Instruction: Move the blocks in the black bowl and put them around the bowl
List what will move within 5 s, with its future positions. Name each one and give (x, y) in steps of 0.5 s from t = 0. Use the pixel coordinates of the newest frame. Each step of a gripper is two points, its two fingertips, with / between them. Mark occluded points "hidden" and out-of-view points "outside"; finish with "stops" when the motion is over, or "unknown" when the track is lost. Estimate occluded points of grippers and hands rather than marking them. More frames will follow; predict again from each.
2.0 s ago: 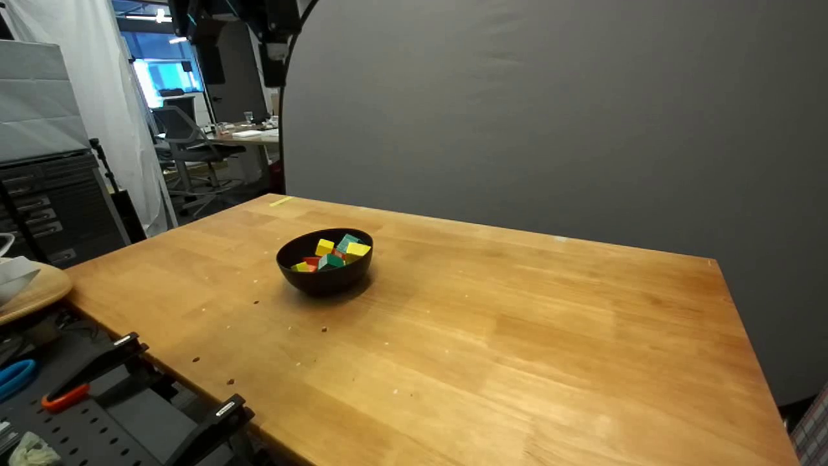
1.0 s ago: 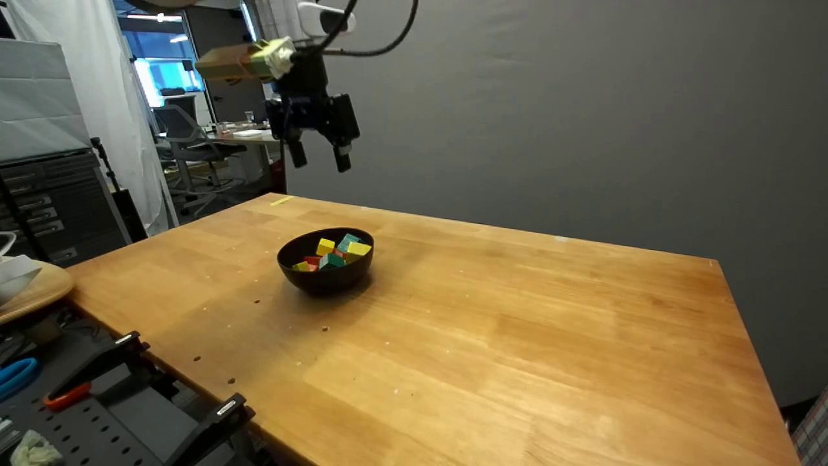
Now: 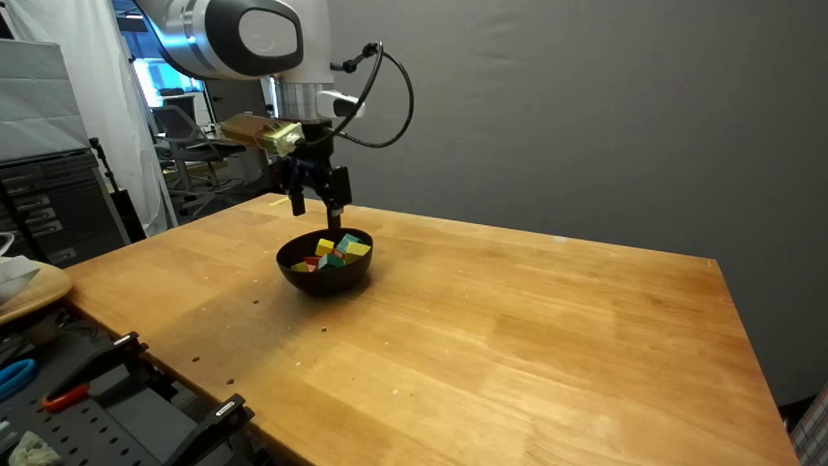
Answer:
yellow block: (357, 252) (357, 252) (357, 252) (357, 251) (357, 251) (357, 251) (357, 251) (357, 252) (358, 252) (363, 248) (368, 239)
red block: (309, 272) (306, 270) (304, 268) (301, 266) (301, 265) (301, 265) (301, 265) (303, 267) (313, 271) (324, 271) (331, 270)
red block: (312, 263) (311, 261) (310, 260) (309, 259) (310, 258) (310, 258) (310, 258) (312, 260) hidden hidden (330, 261)
gripper: (336, 228)/(302, 216) (350, 258)/(317, 245) (344, 272)/(321, 262) (329, 268)/(321, 263) (326, 232)/(326, 232) (325, 246)/(310, 234) (329, 270)/(303, 246) (330, 277)/(305, 255) (332, 278)/(315, 269) (328, 275)/(327, 275) (335, 261)/(333, 260)

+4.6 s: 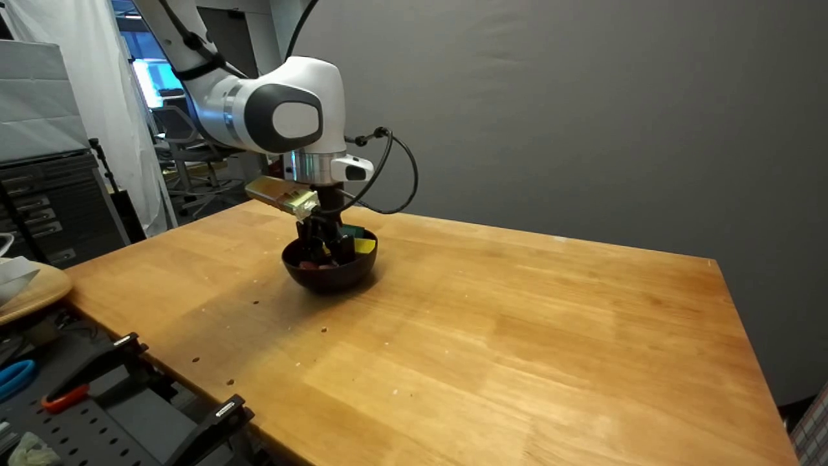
gripper: (328, 275)/(327, 274) (337, 254)/(335, 254) (344, 249)/(325, 243) (340, 254)/(308, 244) (346, 248)/(315, 238) (346, 264)/(315, 255) (347, 266)/(329, 263) (352, 257)/(336, 259) (364, 240)/(331, 249) (374, 245)/(341, 254) (372, 254)/(354, 259)

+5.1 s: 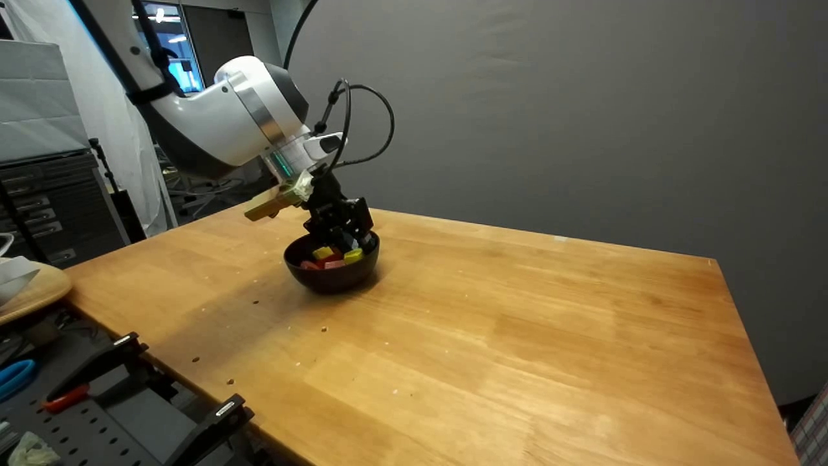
yellow block: (353, 258) (344, 244) (312, 201) (282, 192) (276, 213) (274, 230) (283, 233) (292, 236) stops
gripper: (372, 254)/(353, 259) (363, 239)/(348, 244) (322, 179)/(307, 186) (292, 187)/(276, 189) (270, 208)/(255, 209) (283, 214)/(263, 215) (322, 202)/(286, 208) (373, 230)/(337, 228) (352, 248)/(320, 235) (345, 265)/(314, 252) (348, 278)/(325, 269)

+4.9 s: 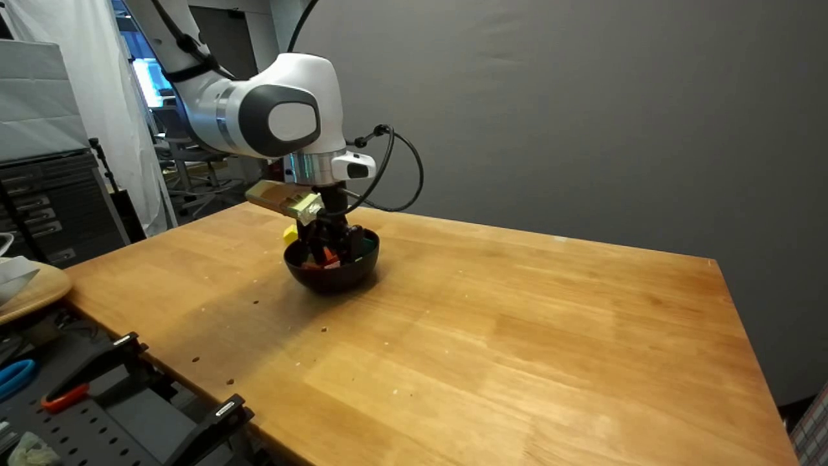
gripper: (349, 277)/(323, 267) (345, 276)/(335, 272) (344, 258)/(342, 257) (349, 261)/(327, 253) (351, 269)/(318, 257) (348, 279)/(327, 271) (347, 277)/(332, 272) (347, 231)/(345, 231) (348, 241)/(326, 234) (350, 264)/(317, 251) (353, 264)/(335, 257)

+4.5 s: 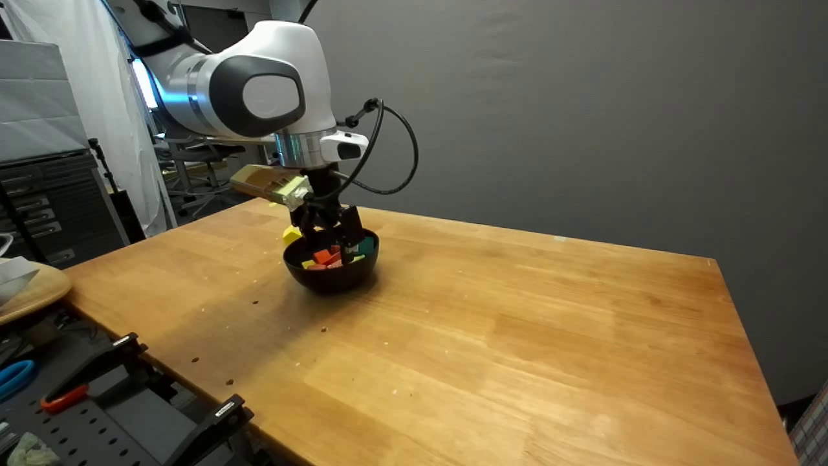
red block: (336, 268) (337, 268) (337, 268) (338, 268) (338, 268) (333, 257) (308, 227) (235, 219) (215, 242) (220, 284) (224, 291)
gripper: (350, 263)/(316, 251) (353, 265)/(334, 257) (361, 259)/(336, 250) (359, 267)/(338, 258) (357, 273)/(341, 267) (354, 270)/(342, 265) (323, 223)/(310, 219) (240, 216)/(225, 213) (232, 238)/(217, 237) (234, 284)/(215, 283) (274, 233)/(233, 240)

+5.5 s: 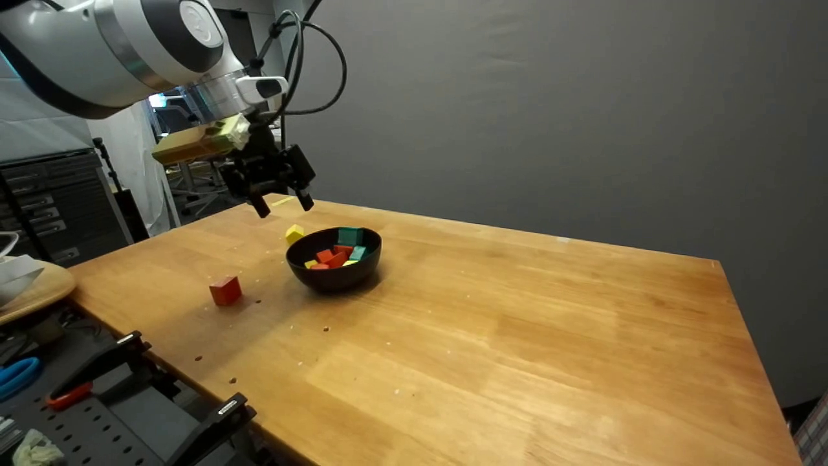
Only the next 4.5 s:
red block: (325, 258) (322, 259) (322, 259) (322, 259) (322, 259) (325, 258) (326, 258) (328, 254) (353, 236) (378, 270)
gripper: (308, 207)/(267, 215) (319, 226)/(277, 233) (358, 228)/(318, 234) (359, 237)/(321, 242) (357, 249)/(314, 253) (346, 260)/(311, 260) (344, 271)/(319, 269) (342, 264)/(326, 262) (367, 226)/(351, 226) (404, 266)/(387, 265)

